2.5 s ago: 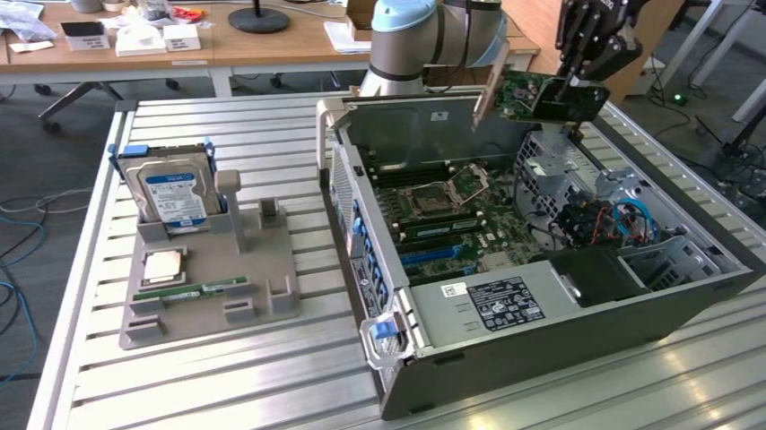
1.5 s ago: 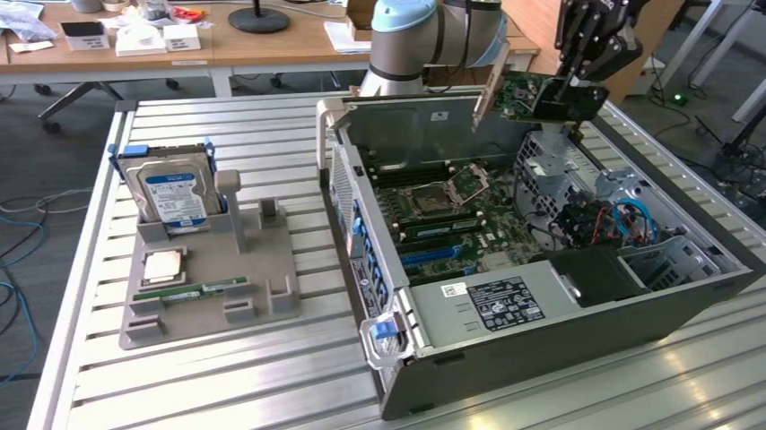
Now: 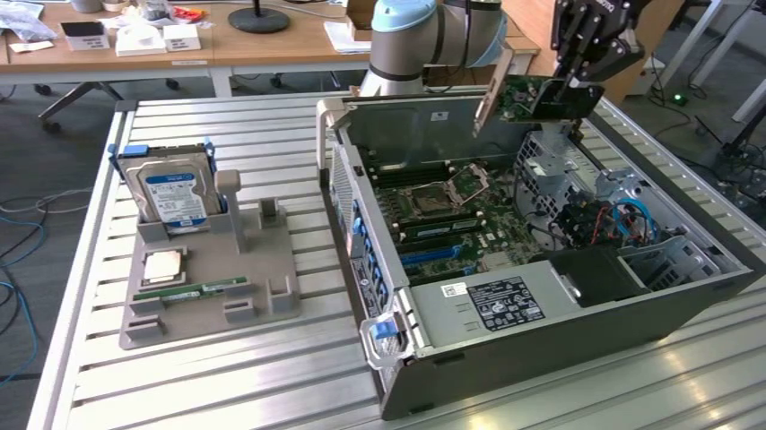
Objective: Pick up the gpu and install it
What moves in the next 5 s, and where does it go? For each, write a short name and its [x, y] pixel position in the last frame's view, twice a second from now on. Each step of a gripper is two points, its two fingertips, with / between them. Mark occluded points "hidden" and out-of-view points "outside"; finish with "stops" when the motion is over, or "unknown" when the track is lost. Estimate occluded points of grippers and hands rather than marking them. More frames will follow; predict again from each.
graphics card: [541, 99] [541, 101] [540, 102] [540, 104] [540, 106] [539, 107] [539, 109] [534, 110] [530, 111] stops
gripper: [555, 91]/[562, 99] [554, 92]/[562, 100] [554, 94]/[562, 102] [553, 94]/[561, 102] [554, 97]/[561, 105] [553, 99]/[561, 107] [552, 100]/[560, 108] [549, 101]/[557, 109] [544, 103]/[551, 110] stops

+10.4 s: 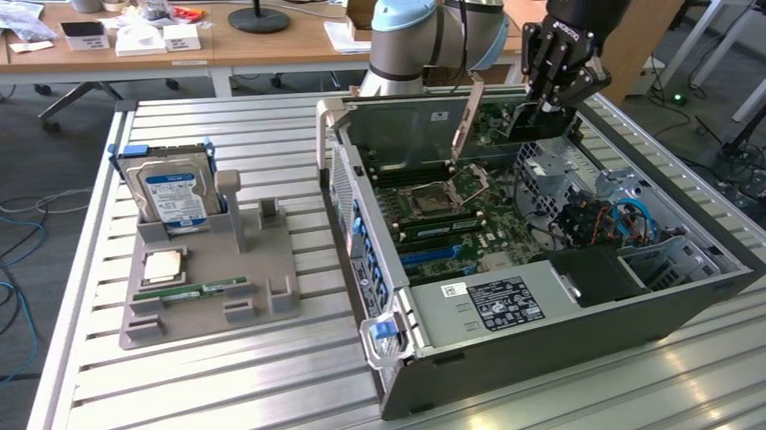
graphics card: [517, 121] [515, 121] [512, 121] [506, 122] [502, 123] stops
gripper: [528, 114]/[535, 122] [528, 114]/[535, 122] [524, 115]/[531, 123] [518, 115]/[525, 124] [513, 116]/[520, 124] stops

